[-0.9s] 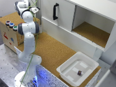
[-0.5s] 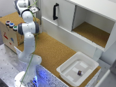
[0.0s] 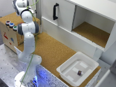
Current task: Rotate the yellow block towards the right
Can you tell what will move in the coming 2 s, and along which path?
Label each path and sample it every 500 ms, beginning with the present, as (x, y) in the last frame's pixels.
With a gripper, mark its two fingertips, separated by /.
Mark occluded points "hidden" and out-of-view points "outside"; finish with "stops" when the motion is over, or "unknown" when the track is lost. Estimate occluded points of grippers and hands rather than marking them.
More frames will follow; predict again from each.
gripper: (27, 18)/(24, 18) (28, 18)/(25, 18) (31, 18)/(30, 17) (30, 18)/(29, 17) (30, 18)/(29, 17)

